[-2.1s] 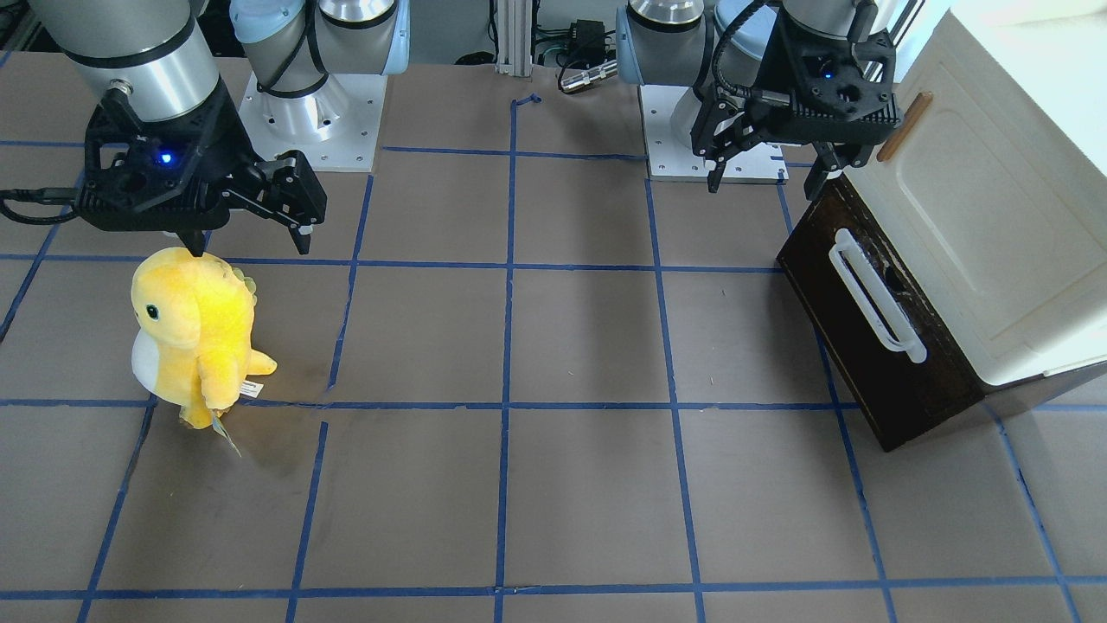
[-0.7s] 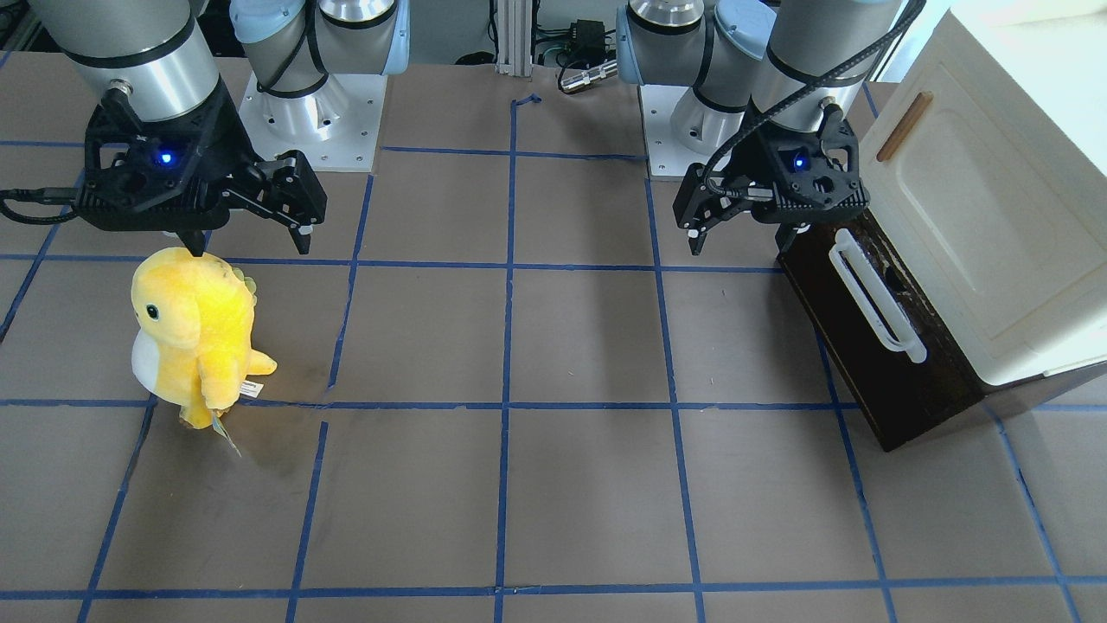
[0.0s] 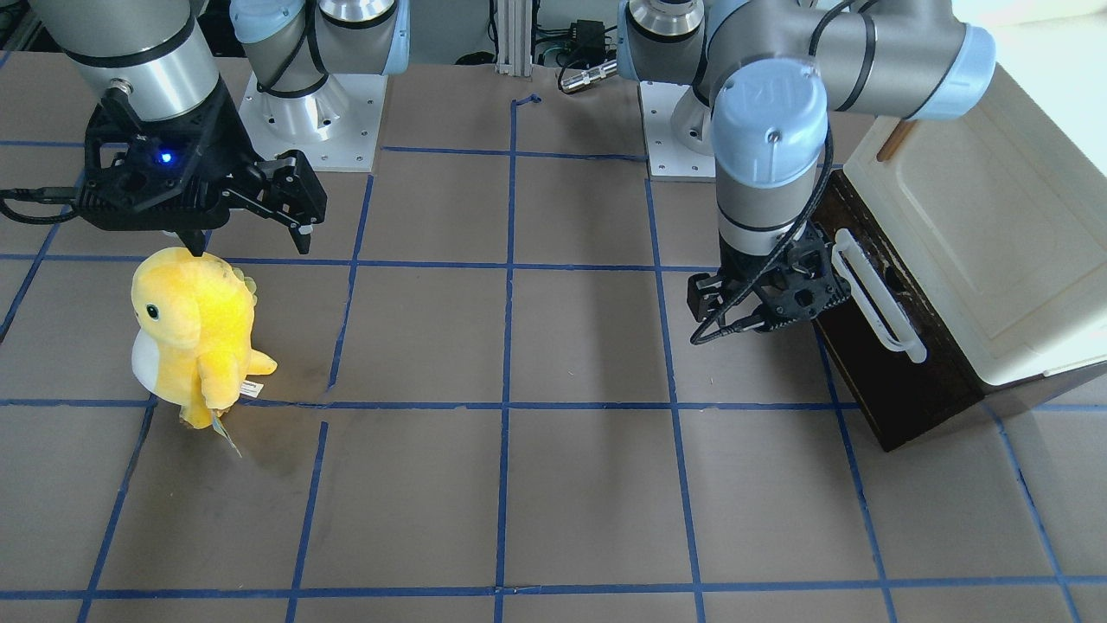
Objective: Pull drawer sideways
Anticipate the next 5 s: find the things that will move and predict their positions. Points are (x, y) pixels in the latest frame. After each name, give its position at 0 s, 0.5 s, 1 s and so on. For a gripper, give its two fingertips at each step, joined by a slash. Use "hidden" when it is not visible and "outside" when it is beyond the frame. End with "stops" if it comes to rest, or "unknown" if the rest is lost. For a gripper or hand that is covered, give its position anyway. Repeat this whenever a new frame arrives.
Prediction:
robot's left gripper: (791, 289)/(722, 318) (825, 302)/(762, 336) (853, 305)/(795, 339) (863, 294)/(806, 323) (876, 286)/(818, 310) (888, 280)/(831, 302) (894, 288)/(844, 307) (895, 296)/(846, 313) (892, 288)/(844, 303) (886, 281)/(843, 293) (883, 282)/(848, 291)

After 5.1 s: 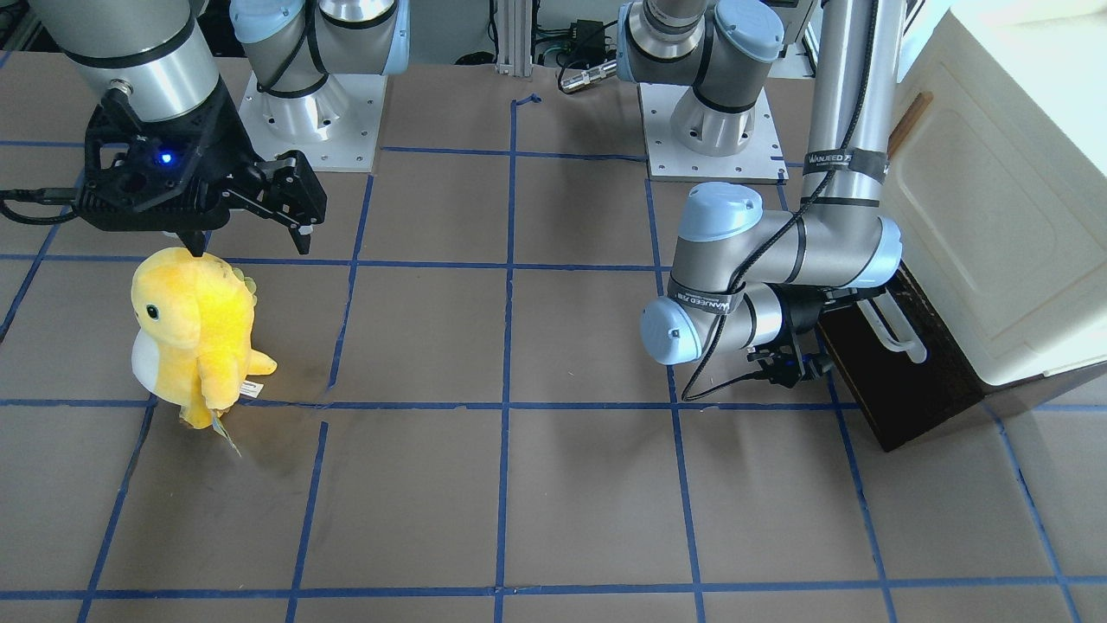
dark brown drawer with white handle: (931, 292) (931, 292) (931, 292) (928, 293) (924, 294) (921, 295) (916, 297) (911, 300) (905, 301) (898, 303) (888, 307)
robot's left gripper: (883, 282)/(849, 291) (876, 286)/(859, 291) (875, 287)/(858, 292) (874, 288)/(859, 292) (870, 288)/(855, 292) (864, 288)/(849, 293) (855, 291)/(840, 296) (851, 294)/(836, 298) (846, 295)/(831, 300) (838, 298)/(824, 303) (827, 302)/(813, 306)

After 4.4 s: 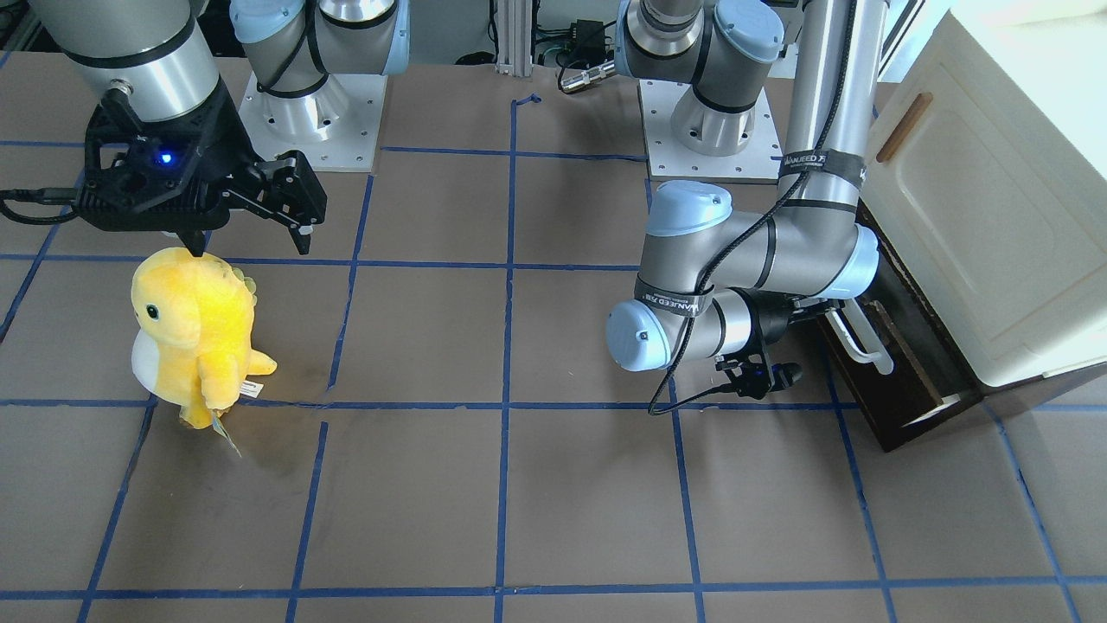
dark brown drawer with white handle: (899, 303) (890, 306) (880, 310) (872, 313) (865, 315) stops
robot's left gripper: (839, 298)/(825, 302) (829, 300)/(816, 305) (818, 305)/(804, 310) (811, 307)/(798, 311) (801, 311)/(787, 315) (798, 313)/(785, 317) (804, 312)/(781, 320) (810, 307)/(765, 320) (750, 283)/(698, 290) (749, 217)/(695, 215) (768, 165)/(688, 159)

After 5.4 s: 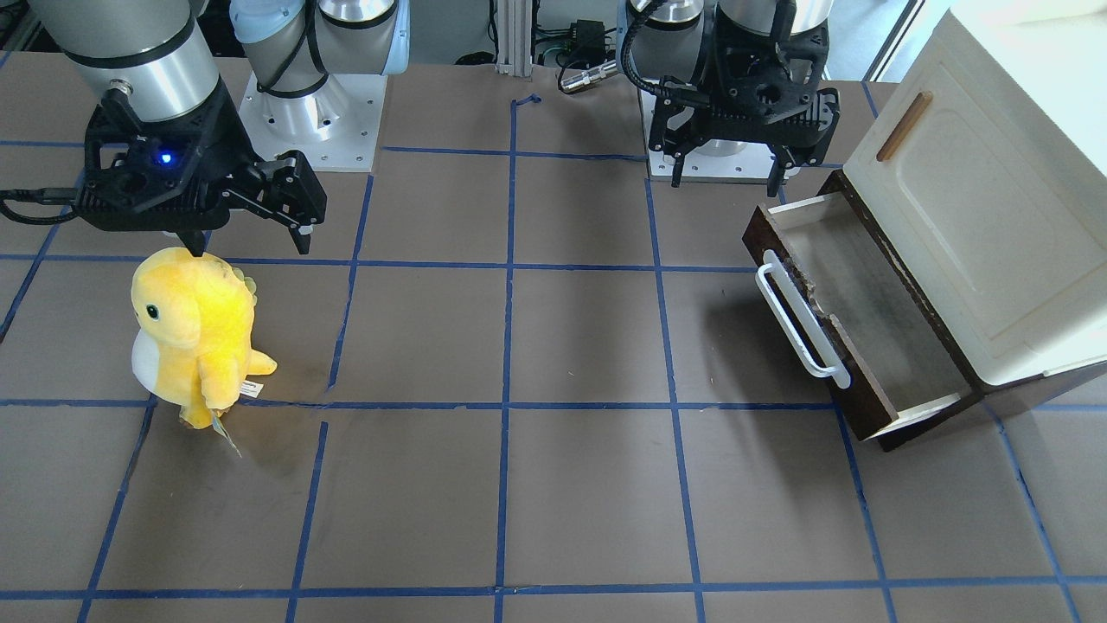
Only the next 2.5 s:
robot's left gripper: (766, 189)/(679, 181) (755, 192)/(669, 183) (760, 191)/(674, 182) (804, 188)/(717, 185) (809, 180)/(724, 183) (810, 178)/(723, 182)

